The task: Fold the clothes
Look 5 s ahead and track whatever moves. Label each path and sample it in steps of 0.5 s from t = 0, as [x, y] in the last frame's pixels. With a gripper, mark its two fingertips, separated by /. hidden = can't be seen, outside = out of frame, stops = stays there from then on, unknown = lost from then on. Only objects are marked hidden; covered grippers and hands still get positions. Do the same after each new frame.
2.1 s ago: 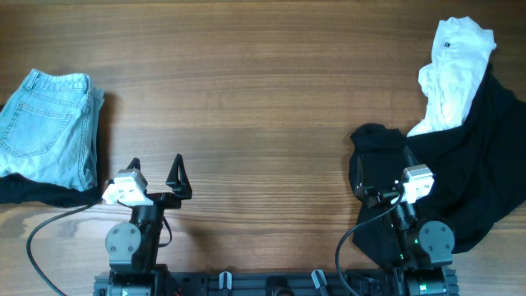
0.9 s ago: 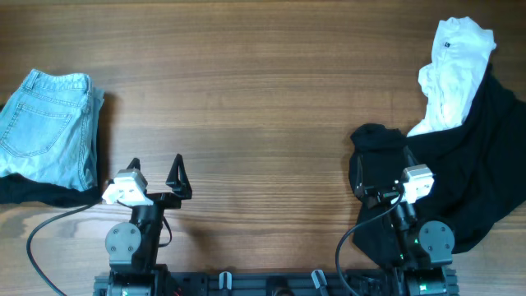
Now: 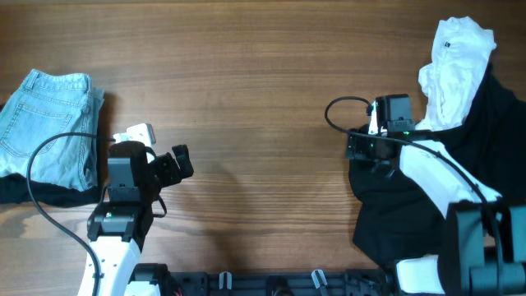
black shirt: [444, 174] [426, 127] [381, 136] [369, 136] [353, 133] [286, 118] [286, 118] [289, 122] stops
white garment: [454, 76] [415, 99] [441, 75] [446, 70] [442, 72] [427, 81] [427, 81] [480, 133] [480, 135] [482, 133] [487, 135]
robot's left gripper: [147, 159]/[185, 149] [147, 156]/[185, 146] [156, 142]/[193, 135] [261, 139]/[290, 141] [290, 132]/[290, 132] [182, 139]/[210, 120] [246, 153]/[254, 152] [210, 154]/[210, 154] stops
robot's right gripper: [350, 144]/[377, 148] [408, 34]/[408, 34] [295, 62]/[326, 53] [386, 92]/[432, 101] [393, 95]/[437, 104] [398, 86]/[438, 100] [391, 87]/[413, 104] outside [396, 129]/[420, 145] [419, 134]/[436, 150] [497, 132]/[509, 150]

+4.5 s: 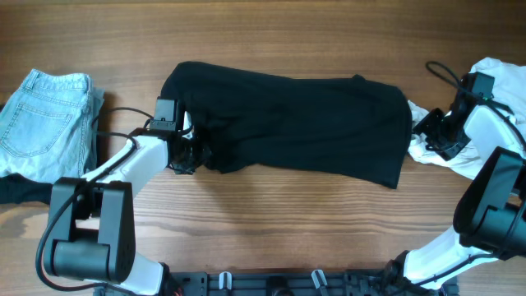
black shirt: [289, 122] [289, 122] [289, 122] [289, 122] [288, 122] [288, 122] [271, 111] [284, 86] [275, 62] [280, 80] [285, 97]
white garment: [482, 133] [487, 135] [490, 136] [490, 136] [490, 136] [490, 136] [477, 146] stops
robot's left gripper: [209, 157]/[210, 157] [209, 157]/[210, 157] [208, 158]/[211, 157] [209, 161]/[210, 161] [211, 176]/[225, 166] [213, 163]/[213, 163] [145, 101]/[145, 101] [154, 26]/[154, 26] [188, 82]/[188, 82] [202, 184]/[206, 182] [182, 131]/[197, 123]
robot's right gripper: [419, 134]/[436, 150] [497, 132]/[509, 150] [375, 177]/[393, 193] [380, 175]/[380, 175] [387, 167]/[388, 167] [388, 170]/[388, 171] [443, 101]/[444, 102] outside [407, 66]/[408, 66] [417, 154]/[418, 155] [417, 148]/[418, 149]

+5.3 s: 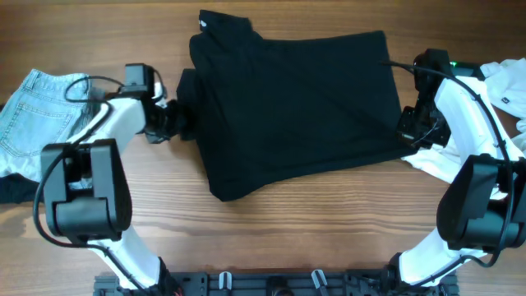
black shirt: [288, 108] [288, 108] [288, 108] [288, 108] [288, 108] [288, 108] [288, 108] [288, 108] [289, 104] [293, 88] [292, 87]
robot's left gripper: [185, 128]/[185, 128] [160, 122]/[182, 108] [194, 131]/[194, 131] [186, 132]/[186, 132] [219, 193]/[225, 193] [222, 191]/[225, 191] [224, 191]/[233, 191] [225, 195]/[235, 195] [223, 166]/[223, 166] [215, 104]/[215, 104] [202, 114]/[224, 109]
robot's right gripper: [417, 147]/[418, 148] [396, 137]/[397, 137] [396, 137]/[397, 137] [395, 132]/[398, 133] [392, 132]/[401, 135] [391, 145]/[401, 148] [387, 143]/[388, 143] [389, 153]/[390, 153] [397, 144]/[397, 144] [400, 89]/[400, 89] [385, 93]/[395, 97]

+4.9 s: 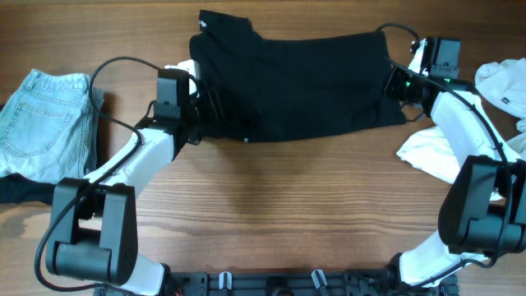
black shirt: [293, 86] [290, 93] [288, 100] [286, 104] [286, 104] [286, 104] [280, 108] [271, 114] [263, 119] stops
robot's left gripper: [204, 97]/[224, 93] [201, 127]/[222, 121] [183, 147]/[200, 140] [164, 127]/[194, 115] [182, 129]/[182, 129] [186, 112]/[187, 112] [210, 132]/[210, 132] [176, 142]/[189, 137] [172, 48]/[194, 45] [198, 52]/[198, 52] [205, 88]/[205, 88]
robot's right gripper: [385, 81]/[397, 86] [400, 122]/[404, 123] [397, 136]/[412, 140] [383, 129]/[413, 139] [384, 131]/[412, 140] [384, 132]/[412, 141] [383, 134]/[412, 143] [383, 126]/[417, 137] [374, 75]/[410, 84] [357, 47]/[384, 52] [350, 62]/[354, 63]

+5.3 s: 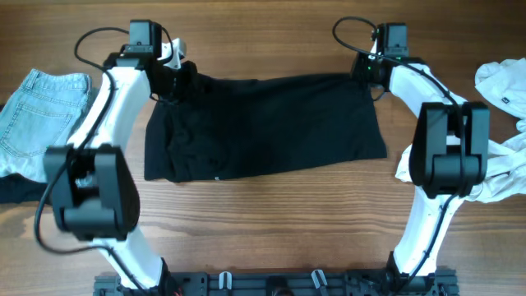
black shirt: [264, 126] [263, 142] stops
robot's left gripper: [203, 90]/[203, 90] [193, 149]/[194, 149] [188, 141]/[200, 136] [185, 153]/[185, 153] [161, 142]/[177, 135] [169, 133]/[169, 133] [156, 165]/[168, 160] [148, 155]/[164, 147] stops
robot's right gripper: [360, 73]/[363, 74] [382, 116]/[391, 117] [377, 127]/[406, 131] [369, 133]/[396, 136] [369, 131]/[397, 135] [369, 131]/[397, 135] [368, 136]/[399, 141] [360, 138]/[379, 138] [392, 112]/[393, 112] [311, 129]/[312, 129] [294, 139]/[308, 133]

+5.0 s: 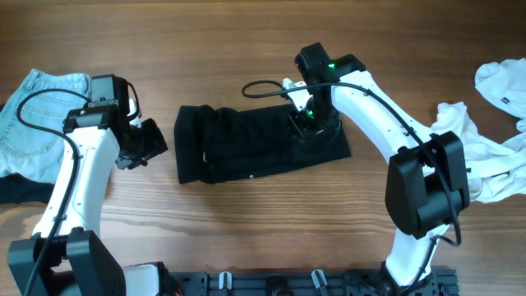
black shirt: [261, 142] [261, 142] [236, 142] [202, 142] [234, 142] [240, 139] [246, 141] [258, 146] [259, 146] [178, 124] [71, 95]
robot's left gripper: [148, 156]/[164, 148] [175, 160]/[200, 148] [206, 155]/[208, 155] [138, 143]/[138, 143] [260, 144]/[264, 144] [204, 91]/[224, 85] [206, 125]/[218, 121] [199, 150]/[209, 146] [223, 117]/[251, 122] [209, 109]/[210, 109] [33, 93]/[34, 92]
robot's right gripper: [294, 139]/[308, 133] [321, 123]/[340, 122] [320, 124]/[341, 122] [352, 116]/[372, 118] [353, 117]/[373, 118] [286, 132]/[300, 129] [285, 141]/[286, 141] [325, 127]/[341, 125] [322, 118]/[345, 115] stops

